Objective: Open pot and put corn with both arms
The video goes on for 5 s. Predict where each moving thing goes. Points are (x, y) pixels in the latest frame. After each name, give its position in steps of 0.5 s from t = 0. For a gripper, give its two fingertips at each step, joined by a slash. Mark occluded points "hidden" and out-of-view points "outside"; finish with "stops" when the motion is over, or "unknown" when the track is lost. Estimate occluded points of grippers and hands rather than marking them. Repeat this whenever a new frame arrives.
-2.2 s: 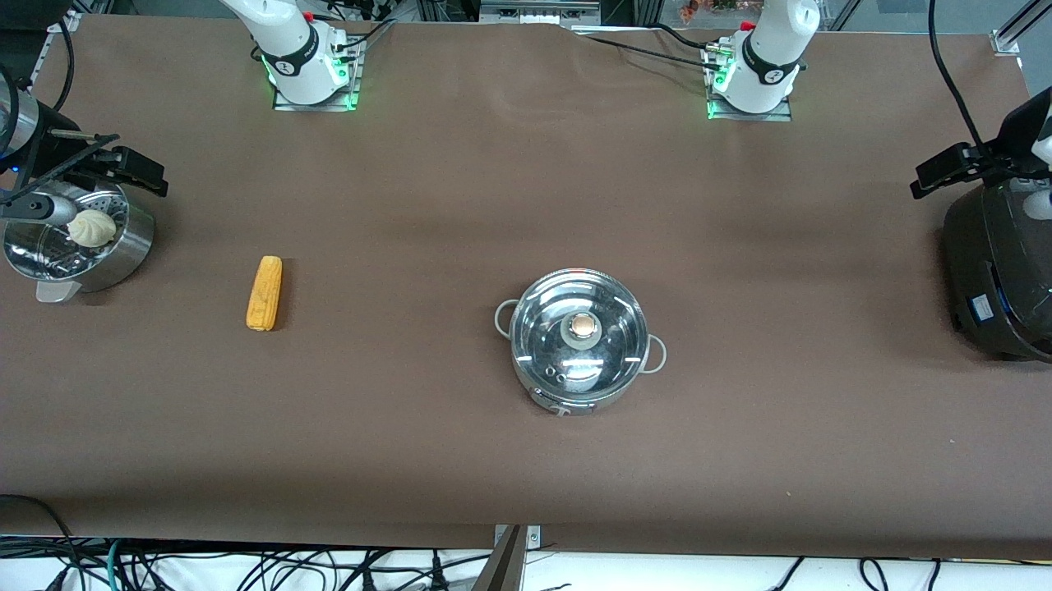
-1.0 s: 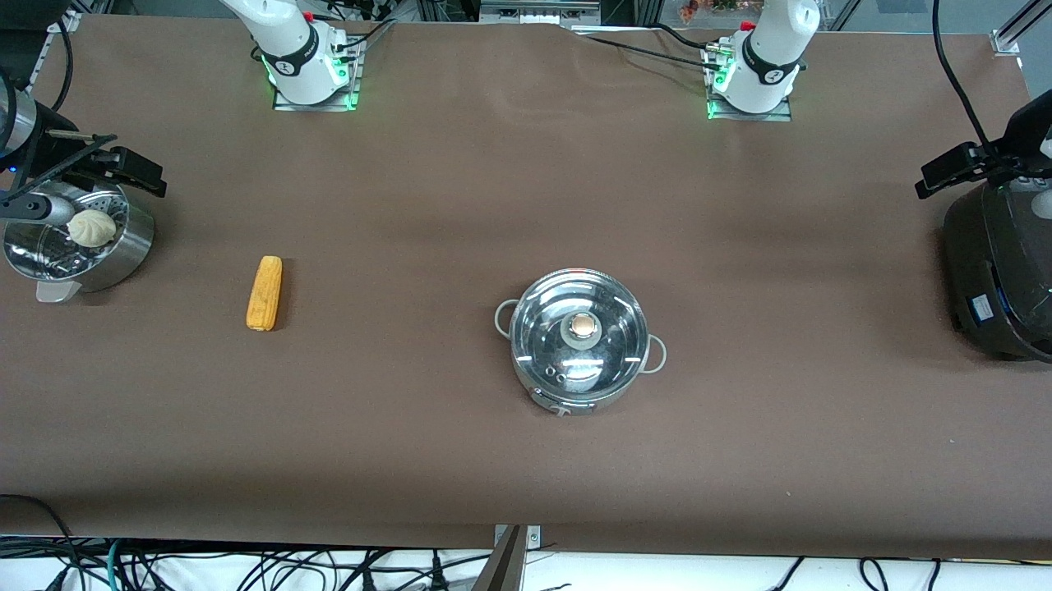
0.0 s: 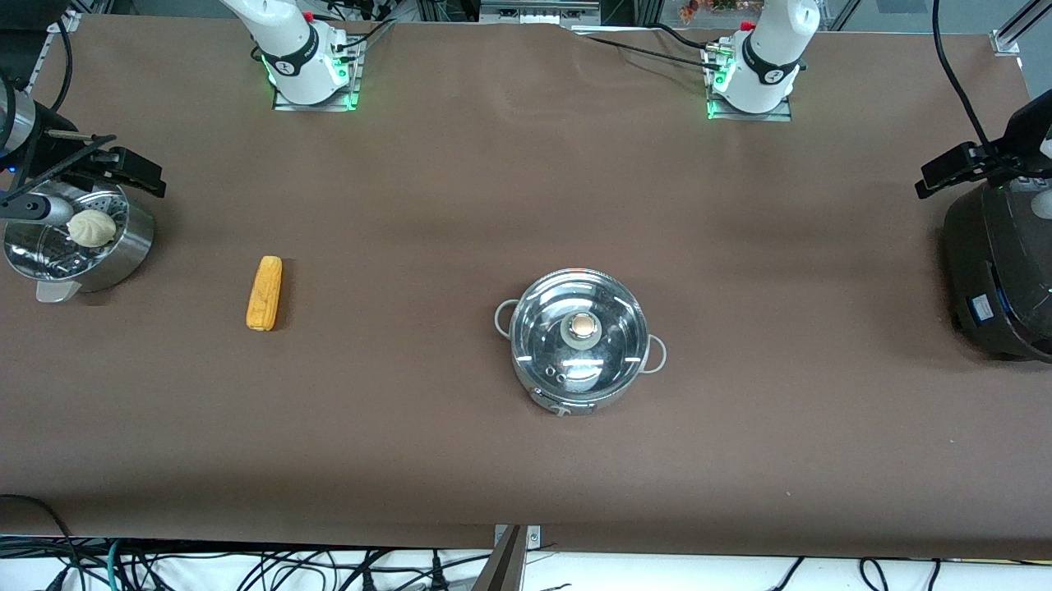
robot's left gripper: (920, 191)/(987, 181) (920, 191)/(987, 181) (919, 191)/(986, 181) (917, 191)/(983, 182) (889, 201)/(953, 194) (808, 222)/(868, 220) (689, 254)/(745, 254) (604, 274)/(658, 279) (565, 294)/(617, 301) (558, 310)/(609, 317) (559, 323)/(609, 329)
robot's right gripper: (95, 186)/(160, 192) (88, 200)/(154, 206) (138, 255)/(197, 259) (200, 316)/(252, 318) (215, 325)/(261, 327) (231, 315)/(274, 316) (240, 309)/(282, 310) (243, 302)/(284, 302) (244, 294)/(285, 294) (256, 293)/(276, 292) (242, 288)/(261, 288)

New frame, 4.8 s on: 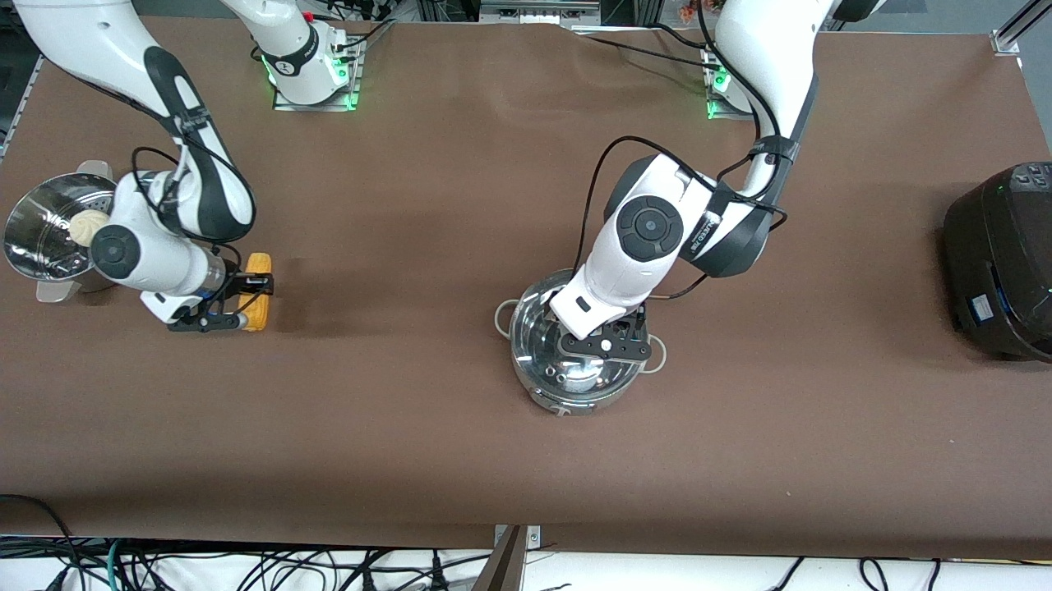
yellow corn cob: (256, 291) (249, 291) (241, 292) (267, 289) (281, 291) (286, 294) (286, 294) (331, 283) (385, 271) (456, 277) (537, 295)
glass pot lid with knob: (580, 335) (580, 335) (580, 335) (580, 335) (580, 335) (580, 335) (582, 335) (629, 333) (685, 331) (734, 327) (780, 323)
robot's left gripper: (559, 322)/(610, 328) (555, 321)/(605, 328) (558, 322)/(605, 329) (562, 323)/(602, 328) (567, 322)/(602, 327) (567, 322)/(596, 326) (571, 323)/(598, 326) (590, 314)/(618, 316) (662, 318)/(692, 318) (761, 312)/(789, 311) (791, 313)/(817, 315)
robot's right gripper: (248, 291)/(268, 290) (233, 290)/(249, 290) (233, 292)/(250, 290) (265, 289)/(282, 287) (277, 291)/(295, 288) (281, 294)/(299, 291) (281, 294)/(299, 291) (285, 293)/(303, 291) (338, 281)/(357, 279) (477, 276)/(496, 277) (544, 297)/(563, 296)

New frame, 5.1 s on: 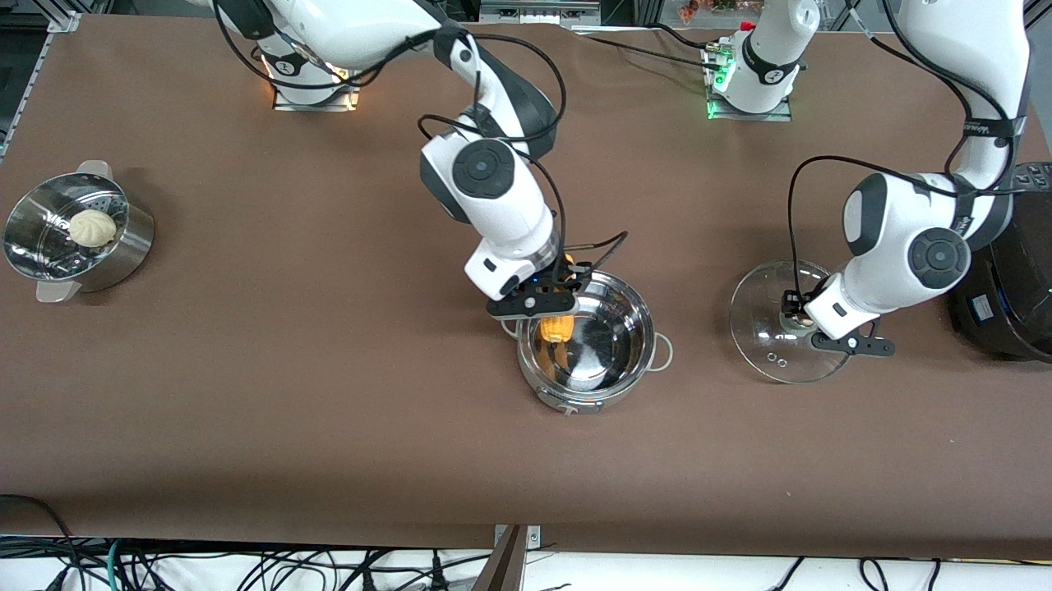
yellow corn cob: (559, 300) (576, 310) (583, 319) (582, 328) (585, 339) (574, 345) (564, 340) stops
robot's left gripper: (789, 313)/(815, 316) (784, 317)/(808, 319) (776, 313)/(811, 316) (799, 292)/(848, 296) (859, 247)/(918, 250) (926, 166)/(995, 163) (921, 186)/(990, 180) (922, 185)/(991, 179) (914, 186)/(983, 180) (911, 186)/(981, 180) (904, 185)/(974, 180)
robot's right gripper: (551, 300)/(569, 299) (569, 309)/(586, 307) (576, 318)/(593, 315) (575, 328)/(591, 325) (564, 332)/(601, 325) (544, 324)/(592, 316) (405, 304)/(464, 291) (180, 302)/(244, 312) (55, 262)/(116, 285) (74, 196)/(130, 214) (72, 188)/(136, 192)

